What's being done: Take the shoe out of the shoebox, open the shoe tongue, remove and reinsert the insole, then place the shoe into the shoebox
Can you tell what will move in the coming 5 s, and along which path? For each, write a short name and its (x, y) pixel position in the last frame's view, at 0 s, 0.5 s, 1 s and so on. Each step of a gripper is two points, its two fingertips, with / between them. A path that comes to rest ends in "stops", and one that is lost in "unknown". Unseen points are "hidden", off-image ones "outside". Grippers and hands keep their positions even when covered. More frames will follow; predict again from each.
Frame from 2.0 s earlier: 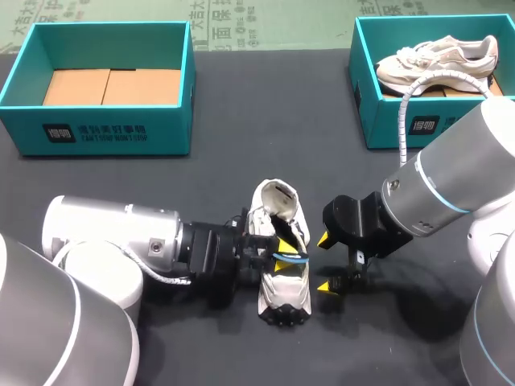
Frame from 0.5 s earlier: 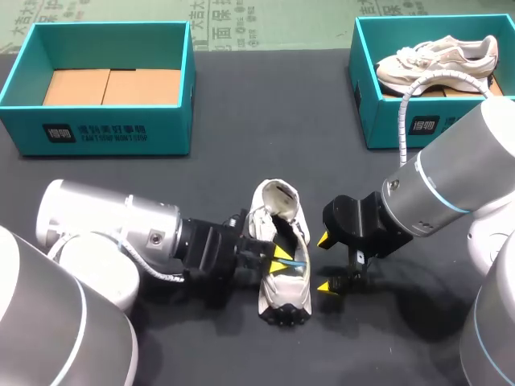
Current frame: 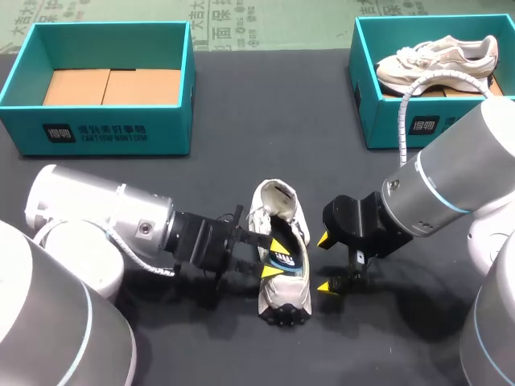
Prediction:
robot's left gripper: (288, 255)/(284, 268) (282, 253)/(276, 266) (270, 250)/(262, 262) (256, 243)/(247, 254) (247, 229)/(236, 239) (236, 223)/(235, 224) (239, 218)/(238, 218) (238, 224)/(238, 224) (256, 245)/(256, 245) (264, 262)/(264, 262) (274, 271)/(273, 271)
robot's right gripper: (322, 289)/(322, 249) (322, 289)/(322, 249) (322, 289)/(322, 249) (341, 283)/(338, 243) (367, 275)/(363, 235) (370, 275)/(367, 235) (401, 269)/(397, 229) (417, 275)/(411, 234) stops

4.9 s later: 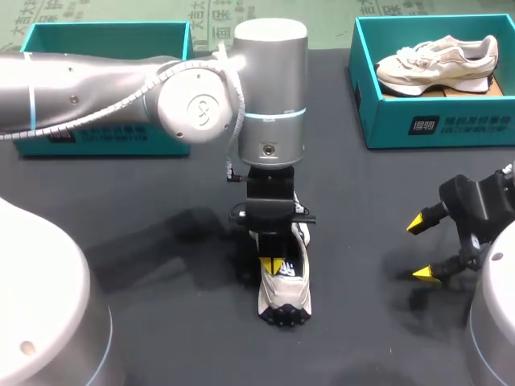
robot's left gripper: (273, 269)/(273, 269) (275, 280)/(275, 280) (286, 280)/(286, 280) (280, 278)/(280, 278) (287, 282)/(287, 282) (290, 275)/(290, 275) (289, 286)/(289, 286) (291, 263)/(291, 263) (288, 256)/(288, 256) (286, 255)/(281, 255) (306, 253)/(269, 257)

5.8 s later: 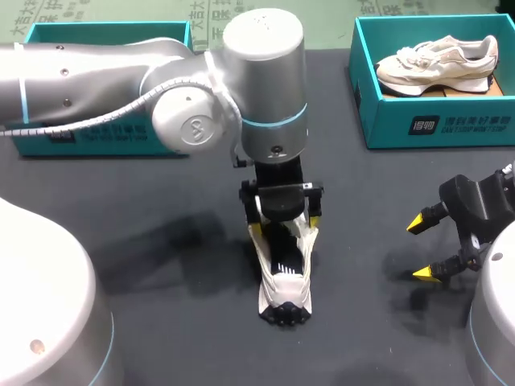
robot's left gripper: (308, 223)/(264, 228) (306, 198)/(262, 204) (299, 168)/(261, 174) (297, 183)/(276, 185) (292, 205)/(274, 207) (285, 229)/(269, 230) (291, 220)/(274, 221) (282, 248)/(268, 249) (287, 232)/(271, 234) (293, 198)/(256, 215) (292, 199)/(252, 227)

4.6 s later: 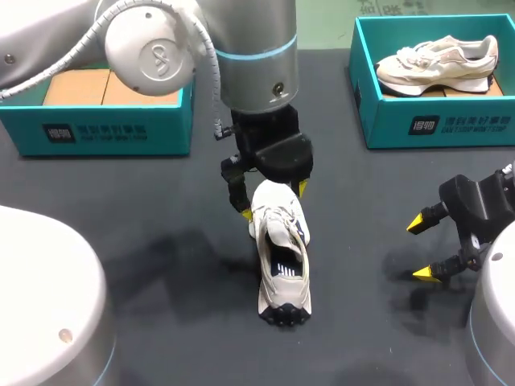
white sneaker with black logo: (282, 251) (282, 251) (282, 251) (282, 251) (282, 251) (282, 251) (282, 251) (282, 251) (286, 237) (269, 187) (253, 138)
robot's left gripper: (294, 193)/(252, 215) (290, 202)/(253, 232) (279, 209)/(261, 246) (288, 235)/(278, 275) (286, 259)/(282, 299) (288, 274)/(288, 316) (289, 282)/(291, 321) (290, 299)/(292, 313) (290, 297)/(291, 304) (283, 264)/(284, 271) (262, 210)/(262, 216)

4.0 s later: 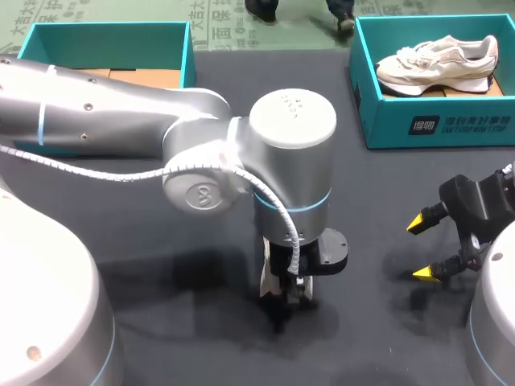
white sneaker with black logo: (286, 237) (269, 187) (253, 138) (237, 88) (217, 53) (191, 44) (128, 30) (70, 20) (42, 14) (21, 10) (22, 8)
robot's left gripper: (290, 297)/(291, 304) (283, 264)/(284, 271) (262, 210)/(262, 216) (228, 137)/(227, 143) (206, 91)/(205, 96) (182, 84)/(181, 89) (112, 65)/(111, 69) (45, 50)/(44, 54) (35, 45)/(34, 49) outside outside

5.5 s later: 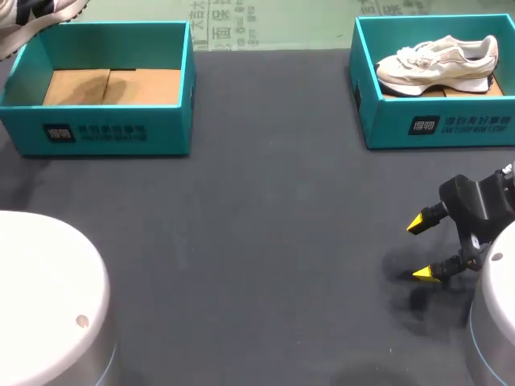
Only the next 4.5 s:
white sneaker with black logo: (28, 8) (34, 5) (55, 31) (71, 45) (82, 57) (91, 71) (99, 83) (104, 92) (105, 98) (105, 102)
robot's left gripper: outside outside outside outside (12, 48)/(5, 47) (24, 62)/(17, 61) (34, 76)/(27, 75) (40, 88)/(33, 87) (42, 97)/(35, 95) (45, 99)/(33, 97)

